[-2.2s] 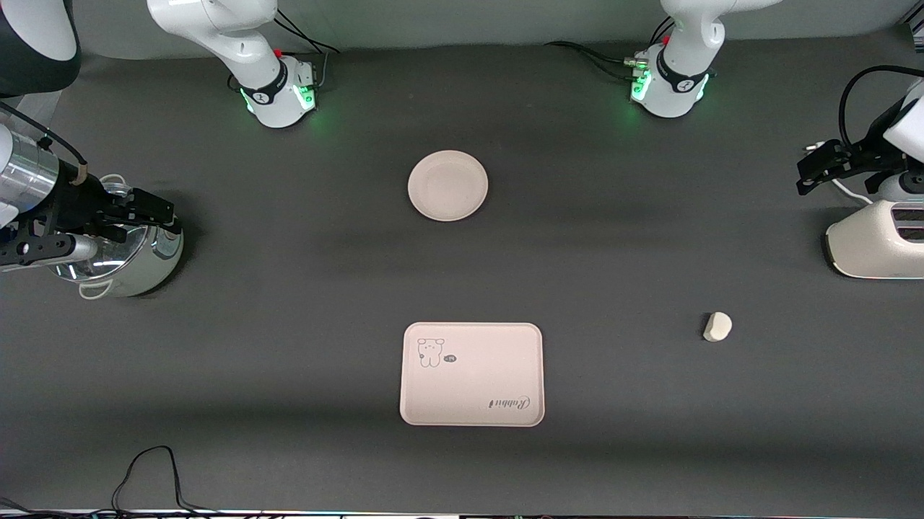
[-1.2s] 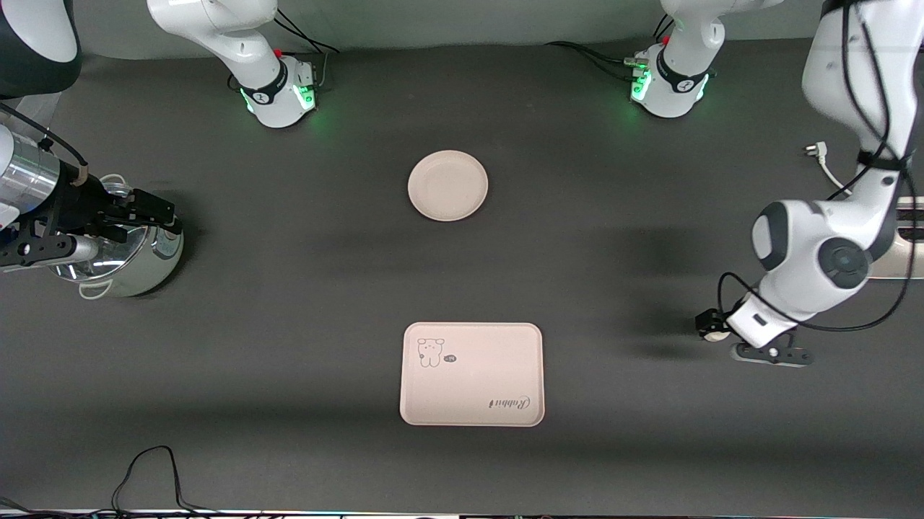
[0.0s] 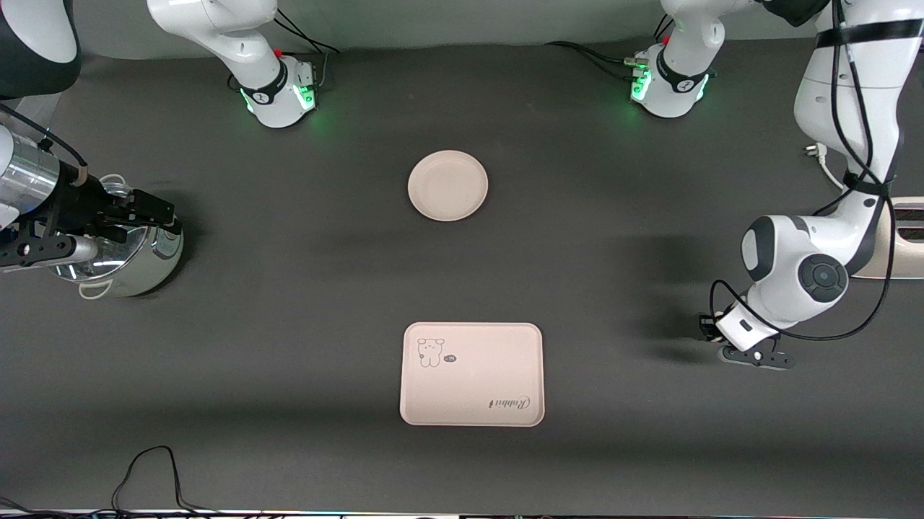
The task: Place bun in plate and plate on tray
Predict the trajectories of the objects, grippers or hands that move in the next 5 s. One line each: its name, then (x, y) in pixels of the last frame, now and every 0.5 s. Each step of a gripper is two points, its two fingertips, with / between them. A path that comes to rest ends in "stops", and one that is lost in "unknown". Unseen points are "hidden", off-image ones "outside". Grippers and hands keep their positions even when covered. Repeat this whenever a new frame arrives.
small white bun: hidden hidden hidden (462, 160) (459, 172) stops
robot's left gripper: (710, 337)/(718, 338) (665, 302)/(675, 303) (511, 214)/(521, 213) (458, 161)/(467, 160) (455, 178)/(463, 176) (447, 183)/(467, 179) (436, 183)/(471, 178) (428, 195)/(466, 192) (471, 241)/(515, 242) (582, 283)/(636, 289) (702, 286)/(765, 288)
robot's right gripper: (127, 237)/(178, 229) (127, 237)/(178, 230) (127, 238)/(177, 231) (119, 239)/(169, 233) (112, 239)/(162, 233) (105, 239)/(155, 233) (111, 236)/(161, 229) (138, 235)/(183, 228) (185, 245)/(221, 238) (266, 216)/(297, 209) (332, 205)/(363, 195)

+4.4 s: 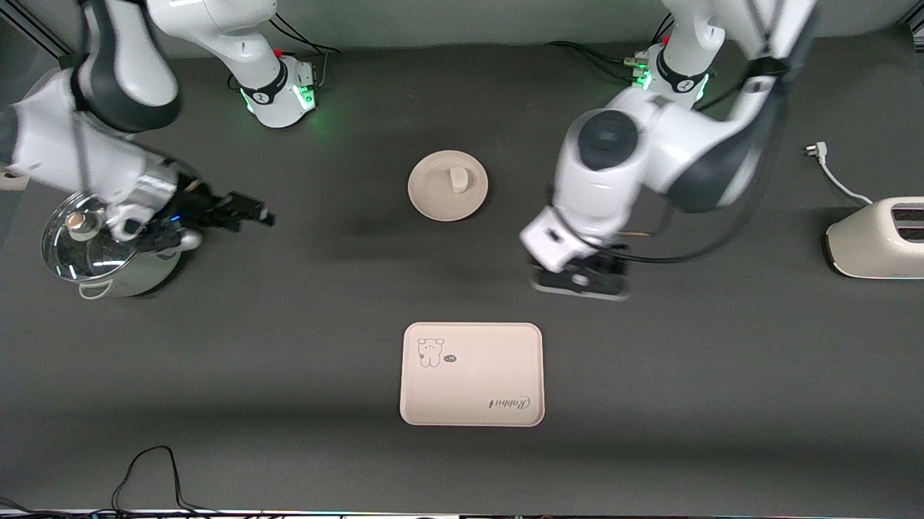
small white bun: (458, 179) (458, 179) (458, 179) (458, 179) (458, 179) (458, 179) (457, 189) (457, 201) (454, 214) (463, 233) (460, 260)
round beige plate: (448, 185) (448, 185) (448, 185) (448, 185) (448, 185) (448, 185) (446, 195) (444, 206) (441, 221) (450, 241) (444, 268)
robot's left gripper: (544, 271)/(595, 276) (674, 291)/(734, 294) (766, 266)/(828, 269) (785, 249)/(848, 248) (795, 239)/(859, 237) stops
robot's right gripper: (240, 227)/(271, 222) (317, 203)/(347, 194) (368, 215)/(398, 207) (387, 206)/(416, 201) (397, 193)/(426, 188) (398, 194)/(419, 190) (407, 194)/(412, 193) (410, 195)/(413, 194) (405, 220)/(406, 220) (411, 241)/(413, 241) (396, 269)/(398, 269)

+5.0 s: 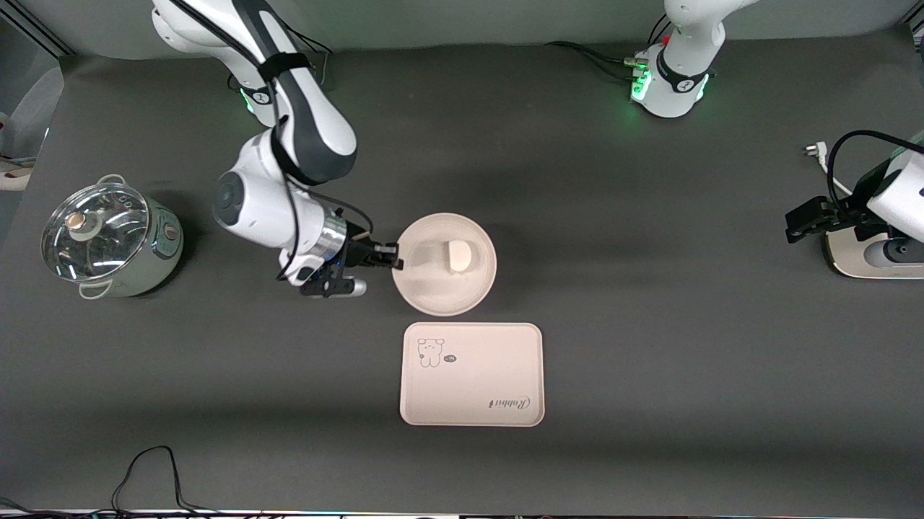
small white bun: (459, 255) (463, 305) (472, 357) (484, 373) stops
round beige plate: (443, 264) (448, 312) (456, 364) (468, 378) stops
robot's left gripper: (792, 237)/(856, 235) (792, 236)/(855, 234) (793, 236)/(856, 234) (797, 236)/(861, 233) (799, 235)/(863, 232) (800, 233)/(864, 230) (805, 222)/(874, 218) (826, 209)/(899, 207) (813, 204)/(883, 203) (801, 208)/(869, 208) unknown
robot's right gripper: (398, 265)/(400, 265) (397, 315)/(399, 315) (412, 364)/(414, 364) (427, 374)/(429, 374) (431, 373)/(434, 373) (410, 374)/(436, 377) (323, 372)/(368, 369) (197, 306)/(247, 304) (171, 269)/(222, 266) (109, 259)/(159, 258) unknown

